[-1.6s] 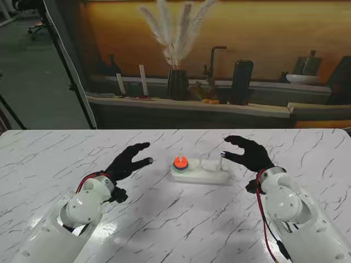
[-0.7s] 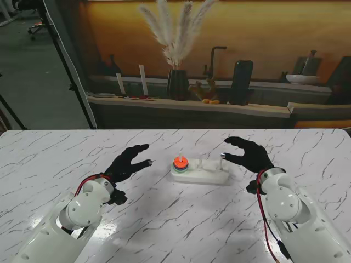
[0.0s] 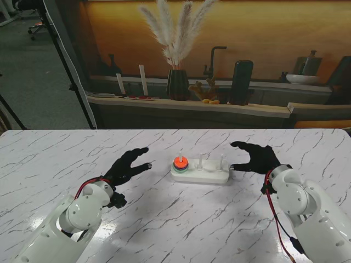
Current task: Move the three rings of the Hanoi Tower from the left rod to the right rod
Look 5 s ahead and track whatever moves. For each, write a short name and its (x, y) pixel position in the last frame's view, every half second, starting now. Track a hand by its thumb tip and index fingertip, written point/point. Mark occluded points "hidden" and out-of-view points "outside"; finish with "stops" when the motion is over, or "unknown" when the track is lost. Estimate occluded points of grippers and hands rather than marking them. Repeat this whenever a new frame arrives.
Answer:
white three-rod tower base: (200, 171) (200, 171) (200, 171) (200, 171) (200, 171) (198, 173) (194, 176) (190, 181) (188, 184) stops
orange ring: (180, 162) (180, 162) (180, 162) (180, 162) (180, 162) (178, 164) (174, 167) (169, 173) (167, 178) stops
purple ring: (180, 164) (180, 164) (180, 164) (180, 164) (180, 164) (178, 166) (174, 169) (169, 175) (167, 179) stops
green ring: (180, 167) (180, 167) (180, 167) (180, 167) (180, 167) (178, 168) (174, 172) (169, 177) (167, 181) stops
right hand: (231, 167)/(231, 144) (227, 173)/(223, 149) (223, 177)/(218, 153) (221, 179)/(215, 156) (220, 181)/(212, 158) (218, 185)/(210, 160) (214, 189)/(207, 163) (211, 193)/(203, 167) (210, 196)/(201, 170) (210, 196)/(200, 170) (214, 192)/(206, 164)

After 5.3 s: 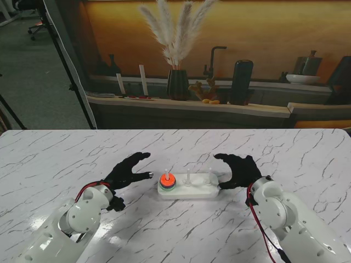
orange ring: (168, 180) (168, 180) (168, 180) (168, 180) (168, 180) (168, 180) (168, 180) (167, 179) (167, 177) (166, 173) (165, 169)
left hand: (152, 175)/(150, 155) (157, 184)/(161, 159) (160, 186)/(167, 164) (163, 188)/(170, 169) (163, 189)/(171, 171) (165, 190)/(174, 168) (166, 190)/(175, 170) (166, 188)/(175, 171) (165, 187)/(175, 170) (165, 183)/(174, 167) (163, 178)/(173, 162)
right hand: (219, 186)/(214, 156) (228, 163)/(235, 135) (233, 161)/(242, 134) (236, 161)/(246, 135) (237, 161)/(246, 136) (237, 162)/(247, 137) (237, 163)/(247, 138) (237, 163)/(247, 139) (237, 164)/(247, 141) (236, 166)/(246, 142) (235, 168)/(244, 144)

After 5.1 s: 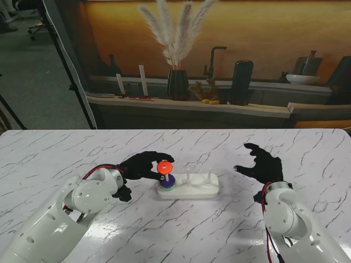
orange ring: (165, 168) (170, 163) (180, 158) (189, 157) (197, 157) (203, 159) (206, 163) (209, 167) stops
left hand: (163, 178)/(173, 161) (168, 173)/(179, 157) (178, 168)/(189, 152) (186, 167)/(197, 151) (195, 167)/(206, 152) (201, 169)/(211, 153) (205, 173)/(215, 158) (207, 176)/(218, 161) stops
right hand: (235, 168)/(244, 145) (237, 169)/(247, 146) (241, 169)/(252, 147) (246, 169)/(257, 147) (247, 170)/(258, 148) (248, 173)/(258, 150) (250, 174)/(259, 152) (251, 175)/(260, 153) stops

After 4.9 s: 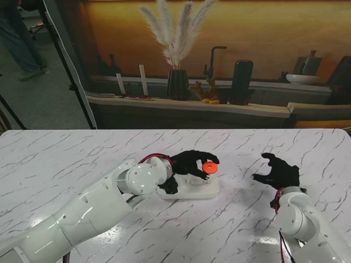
orange ring: (210, 168) (210, 170) (210, 170) (210, 172) (208, 181) stops
left hand: (208, 178)/(218, 163) (208, 179)/(219, 165) (208, 180)/(218, 165) (207, 181)/(218, 161) (207, 184)/(218, 158) (194, 178)/(202, 151) (180, 173)/(187, 143) (172, 179)/(177, 150) (168, 188)/(173, 161) (166, 193)/(173, 167) (164, 192)/(173, 170)

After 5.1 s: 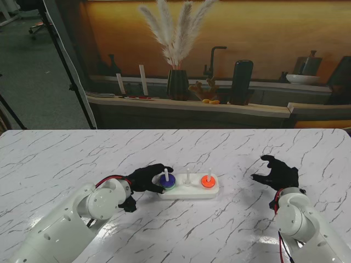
purple ring: (167, 181) (167, 181) (167, 181) (167, 181) (167, 179) (167, 180) (167, 174) (166, 170) (171, 169) (181, 167) (187, 169)
left hand: (164, 191)/(173, 170) (165, 191)/(173, 172) (166, 191)/(173, 173) (166, 192)/(174, 174) (166, 190)/(172, 172) (166, 191)/(173, 172) (166, 185)/(173, 167) (166, 181)/(173, 163) (169, 180)/(178, 162) (179, 178)/(188, 161) (186, 180)/(194, 162)

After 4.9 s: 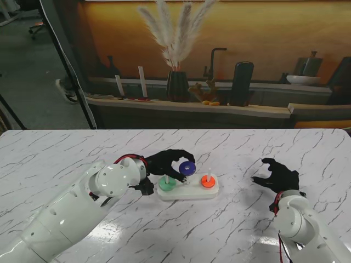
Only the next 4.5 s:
purple ring: (187, 169) (188, 171) (188, 173) (188, 174) (188, 181) stops
left hand: (185, 180)/(194, 162) (186, 182)/(195, 164) (185, 182)/(194, 166) (184, 186)/(194, 162) (183, 182)/(190, 156) (171, 174)/(174, 150) (158, 168)/(158, 146) (152, 171)/(151, 150) (150, 174)/(148, 152) (149, 175)/(147, 153)
right hand: (252, 179)/(262, 160) (253, 179)/(263, 160) (253, 179)/(263, 161) (253, 179)/(263, 161) (253, 179)/(262, 161) (242, 180)/(247, 159) (230, 182)/(230, 158) (223, 186)/(217, 161) (217, 189)/(207, 164) (213, 190)/(202, 166)

